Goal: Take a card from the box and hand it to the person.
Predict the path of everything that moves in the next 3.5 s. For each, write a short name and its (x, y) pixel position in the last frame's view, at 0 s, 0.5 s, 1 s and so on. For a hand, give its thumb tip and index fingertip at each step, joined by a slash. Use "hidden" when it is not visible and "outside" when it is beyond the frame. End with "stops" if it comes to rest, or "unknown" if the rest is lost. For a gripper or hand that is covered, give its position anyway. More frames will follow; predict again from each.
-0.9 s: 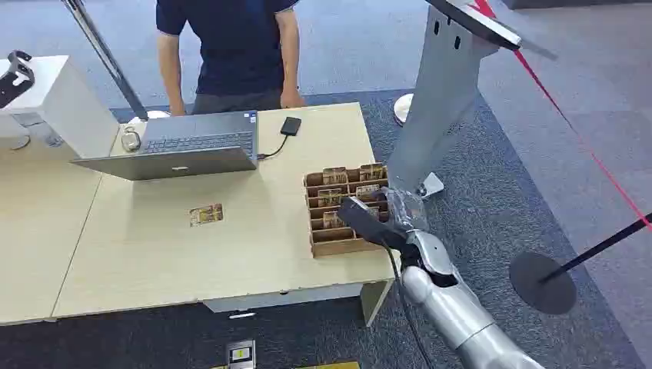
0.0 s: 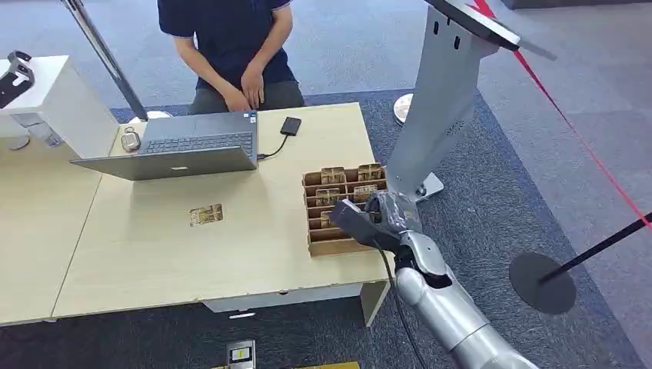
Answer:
human hand on the right: (246, 99)/(253, 108) (246, 100)/(251, 109) (246, 101)/(249, 110) (242, 101)/(238, 110) (235, 101)/(235, 110) (237, 105)/(242, 114) stops

